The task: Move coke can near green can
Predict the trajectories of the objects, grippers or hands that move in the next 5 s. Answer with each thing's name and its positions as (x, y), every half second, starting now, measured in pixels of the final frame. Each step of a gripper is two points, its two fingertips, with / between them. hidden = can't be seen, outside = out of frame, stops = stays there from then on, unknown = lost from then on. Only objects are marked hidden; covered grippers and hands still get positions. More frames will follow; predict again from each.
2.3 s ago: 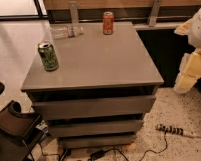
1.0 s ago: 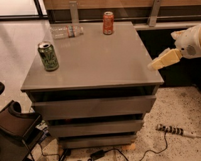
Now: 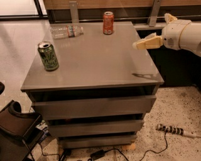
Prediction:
robot gripper with yellow fingers: (134, 46)/(166, 15) (133, 44)/(164, 15) (131, 39)/(160, 13) (123, 30)/(151, 8) (114, 27)/(141, 7) (105, 27)/(130, 8) (97, 30)/(121, 13) (98, 30)/(121, 13) (97, 28)/(120, 14) (96, 27)/(119, 15) (95, 28)/(117, 17)

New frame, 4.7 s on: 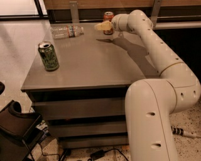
red coke can: (108, 23) (108, 23) (107, 23) (104, 24) (104, 24) (103, 23) (103, 22) (107, 20) (111, 20) (106, 23) (98, 32)
robot gripper with yellow fingers: (95, 27)/(118, 15) (95, 28)/(115, 17) (98, 25)/(111, 18) (99, 25)/(108, 20) (98, 25)/(108, 20) (98, 25)/(107, 20) (98, 24)/(107, 19) (102, 21)/(111, 16) (105, 22)/(115, 16) (99, 26)/(110, 19) (91, 36)/(104, 26)

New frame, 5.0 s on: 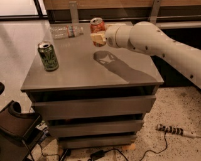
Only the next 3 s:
red coke can: (98, 32) (90, 44) (83, 55) (78, 55) (79, 52) (77, 54) (76, 57)
robot gripper with yellow fingers: (91, 36)/(104, 26) (83, 47)/(96, 38) (75, 58)/(89, 49) (70, 58)/(84, 49) (70, 54)/(85, 46) (64, 59)/(90, 44) (58, 63)/(96, 42)

